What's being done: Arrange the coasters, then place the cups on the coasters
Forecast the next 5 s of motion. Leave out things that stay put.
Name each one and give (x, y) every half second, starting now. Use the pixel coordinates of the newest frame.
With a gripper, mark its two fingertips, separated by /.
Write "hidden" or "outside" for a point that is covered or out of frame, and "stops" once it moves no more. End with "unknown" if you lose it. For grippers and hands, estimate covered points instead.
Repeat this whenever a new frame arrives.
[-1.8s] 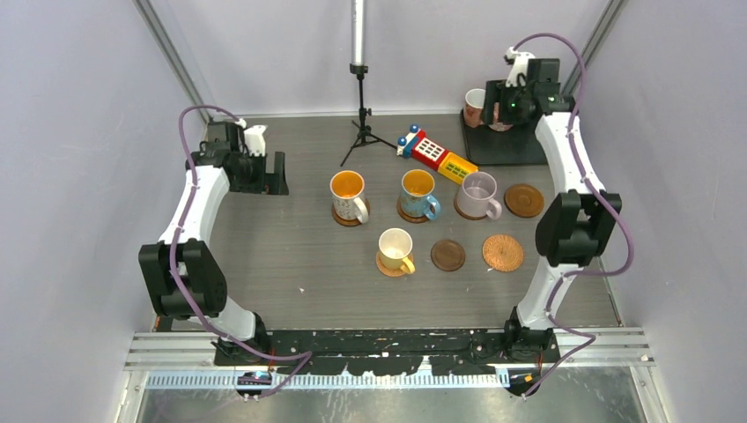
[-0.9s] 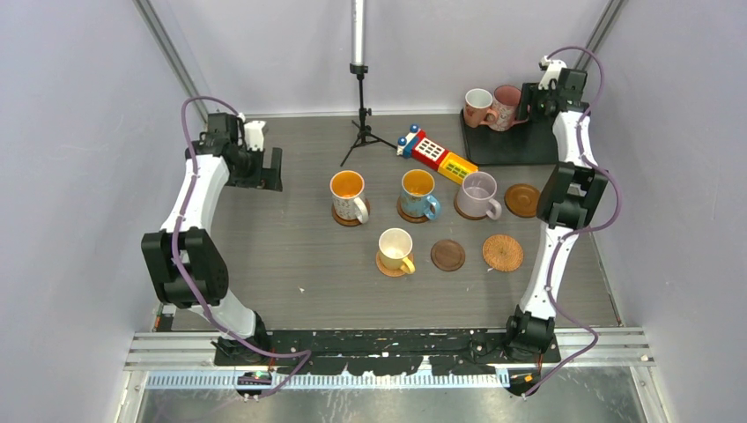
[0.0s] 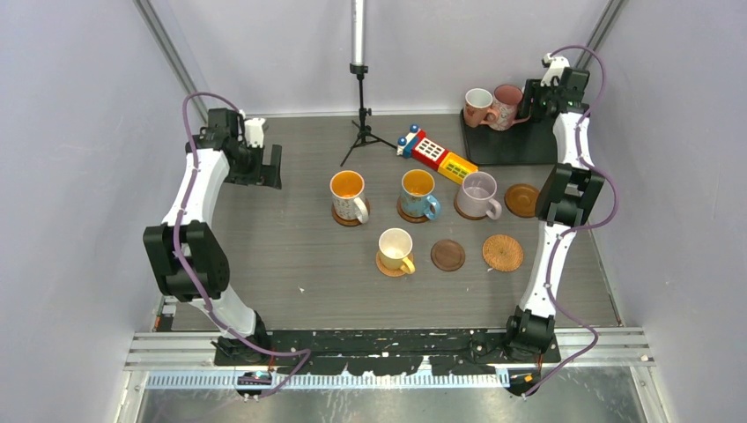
pink patterned mug: (505, 107) (505, 107) (505, 107) (507, 107) (507, 116) (507, 128) (506, 132) (506, 130) (507, 131) (522, 124) (534, 144)
robot's left gripper: (248, 183)/(280, 186) (248, 183)/(280, 186) (248, 183)/(280, 186) (248, 181)/(280, 184) (249, 181)/(281, 183) (250, 181)/(281, 183) (250, 181)/(282, 183) (250, 180)/(281, 182) (251, 180)/(283, 182) (256, 177)/(286, 179) (263, 176)/(292, 179)
robot's right gripper: (516, 107)/(533, 106) (515, 107)/(530, 106) (509, 121)/(519, 121) (515, 115)/(521, 115) (515, 126)/(520, 126) (514, 143)/(521, 142) (516, 139)/(526, 137) (515, 145)/(522, 143) (514, 144)/(520, 142) (527, 133)/(532, 132) (545, 156)/(550, 154)

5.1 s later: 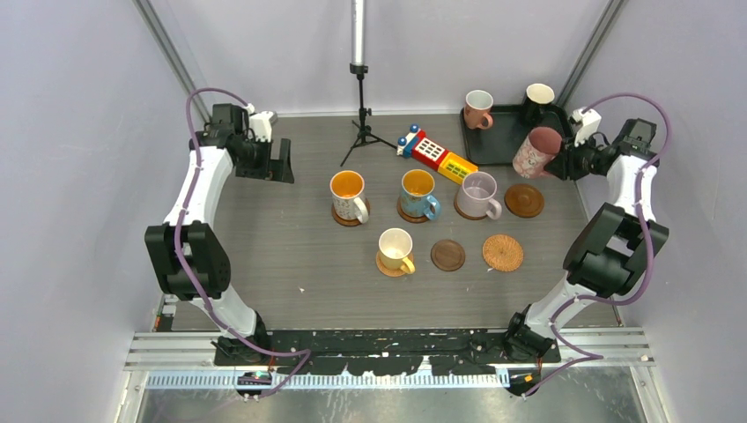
pink patterned mug: (537, 153) (533, 175) (531, 182) (531, 187) stops
robot's right gripper: (545, 167)/(550, 164) (545, 187)/(549, 183) (542, 197)/(546, 194) (541, 199)/(545, 196) (541, 201)/(546, 198) (541, 202)/(549, 198) (538, 206)/(550, 200) (538, 205)/(557, 194) (536, 149)/(560, 140) (494, 129)/(516, 121) (482, 132)/(504, 125)

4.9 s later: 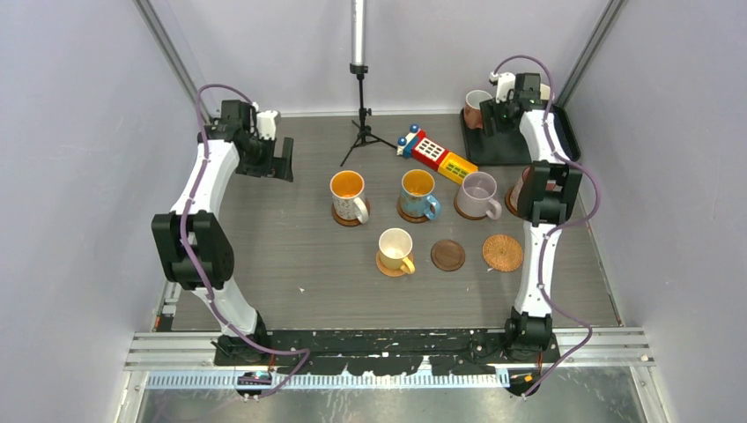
salmon mug with white interior: (479, 109) (478, 109) (478, 113) (480, 130) (481, 136) (481, 137) (481, 135) (480, 131) (476, 156) (466, 219) (458, 239)
robot's right gripper: (483, 132)/(505, 125) (481, 126)/(494, 122) (483, 127)/(487, 126) (489, 148)/(493, 147) (488, 149)/(496, 146) (488, 153)/(494, 151) (489, 149)/(493, 148) (492, 121)/(496, 119) (479, 178)/(483, 176) (471, 238)/(475, 236) (466, 254)/(470, 252)

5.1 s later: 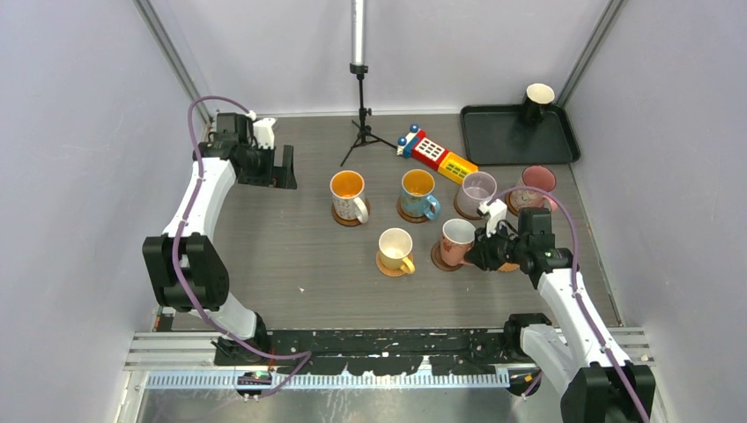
robot's right gripper: (466, 256)/(469, 254) (463, 256)/(467, 254) (462, 255)/(465, 252) (463, 270)/(470, 261) (467, 278)/(475, 265) (468, 223)/(485, 207) (524, 135)/(547, 134) (545, 122)/(567, 123) (532, 110)/(550, 110) (534, 113)/(544, 113) (534, 115)/(539, 115)

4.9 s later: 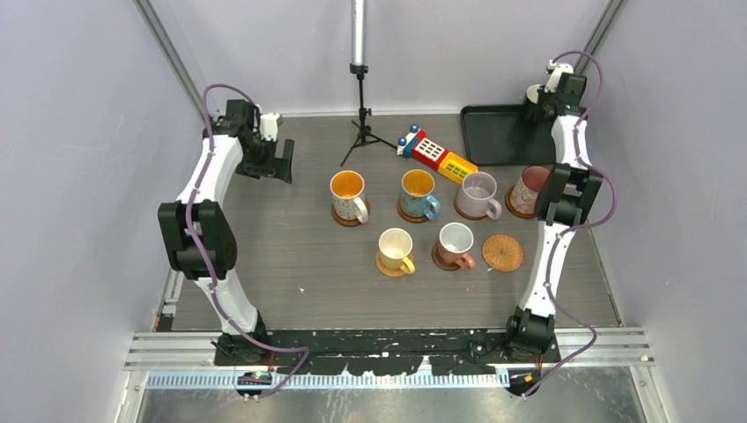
black mug with cream interior: (536, 104) (517, 119) (510, 128) (508, 132) (508, 131) (508, 132) (513, 106) (509, 129) (512, 179) (515, 215) (514, 234)
robot's left gripper: (260, 177)/(291, 180) (263, 181)/(293, 184) (264, 184)/(294, 186) (264, 184)/(294, 186) (263, 181)/(293, 183) (263, 179)/(293, 182) (265, 180)/(295, 183) (267, 183)/(296, 186) stops
robot's right gripper: (535, 114)/(539, 114) (521, 127)/(525, 127) (515, 144)/(520, 143) (514, 145)/(527, 142) (513, 147)/(521, 145) (514, 144)/(518, 143) (517, 118)/(522, 117) (516, 143)/(520, 141) (519, 202)/(524, 199) (524, 233)/(529, 232) (521, 250)/(525, 248)

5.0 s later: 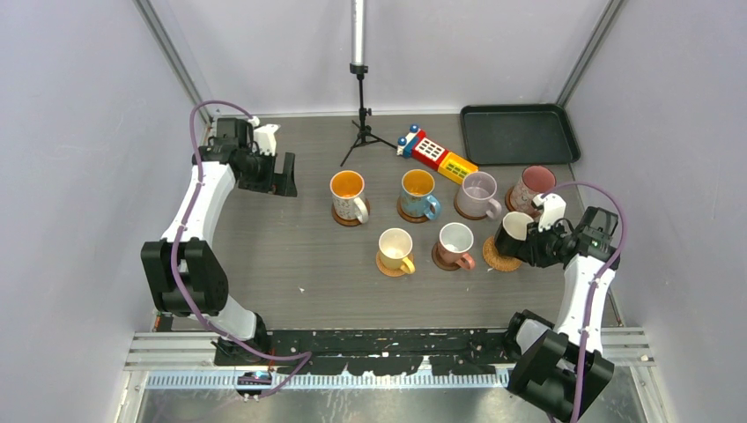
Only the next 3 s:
robot's left gripper: (266, 188)/(296, 193) (266, 191)/(296, 196) (266, 192)/(296, 196) (267, 193)/(296, 197) (268, 197)/(297, 201) (259, 170)/(290, 175) (253, 156)/(286, 163)
robot's right gripper: (521, 250)/(525, 249) (521, 251)/(526, 250) (521, 255)/(526, 253) (514, 270)/(526, 262) (526, 266)/(543, 253) (531, 205)/(554, 195) (489, 166)/(513, 160)

